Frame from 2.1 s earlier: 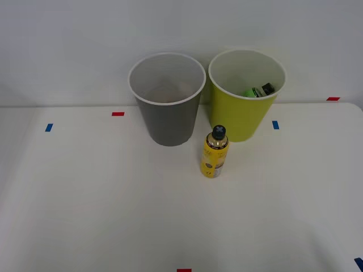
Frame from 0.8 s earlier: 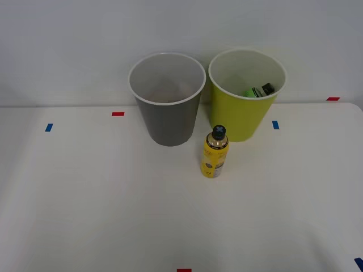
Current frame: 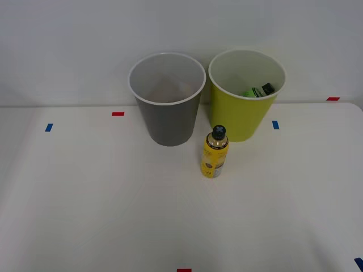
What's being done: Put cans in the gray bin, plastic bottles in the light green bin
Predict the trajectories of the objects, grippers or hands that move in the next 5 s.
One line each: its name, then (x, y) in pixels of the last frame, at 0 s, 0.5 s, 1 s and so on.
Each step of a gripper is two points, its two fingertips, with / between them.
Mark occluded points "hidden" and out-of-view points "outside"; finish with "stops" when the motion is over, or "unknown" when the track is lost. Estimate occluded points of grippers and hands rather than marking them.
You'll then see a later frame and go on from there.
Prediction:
right gripper: (310, 271)/(357, 259) (310, 271)/(357, 259) (310, 271)/(357, 259) (308, 271)/(354, 259) (291, 262)/(337, 246) (260, 234)/(304, 219) (232, 202)/(274, 189) (215, 177)/(255, 165) (205, 160)/(244, 149) (200, 150)/(237, 139) (196, 146)/(233, 135)

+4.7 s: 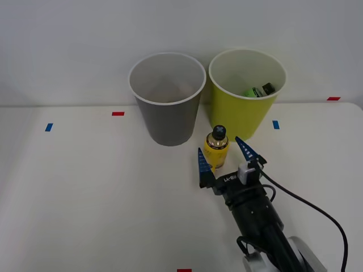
yellow bottle with black cap: (214, 154) (214, 154) (215, 154) (218, 155) (220, 158) (233, 151) (247, 142) (258, 109) (264, 61) (265, 40) (262, 33)
right gripper: (199, 148)/(237, 137) (194, 145)/(230, 134) (198, 143)/(228, 134) (205, 144)/(233, 141) (208, 146)/(236, 143) (222, 137)/(247, 137) (238, 127)/(261, 129) (251, 91)/(272, 96) (258, 40)/(280, 49) (257, 20)/(283, 28) (251, 16)/(278, 22)

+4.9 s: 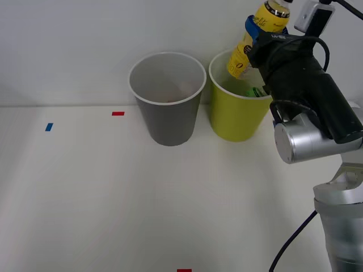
yellow bottle with black cap: (262, 33) (261, 31) (260, 29) (254, 43) (248, 86) (248, 91) stops
right gripper: (251, 16)/(278, 23) (249, 14)/(278, 20) (247, 12)/(278, 18) (242, 10)/(276, 14) (234, 10)/(277, 14) (233, 8)/(277, 12) (250, 48)/(295, 51) (271, 99)/(317, 100) (284, 157)/(334, 155) (287, 216)/(341, 209) (293, 243)/(345, 236)

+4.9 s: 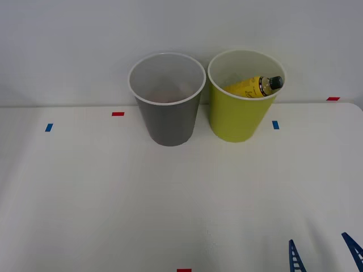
right gripper: (291, 240)/(344, 233) (297, 249)/(348, 242) (303, 258)/(351, 251) (306, 264)/(354, 257) (305, 265)/(353, 257) stops

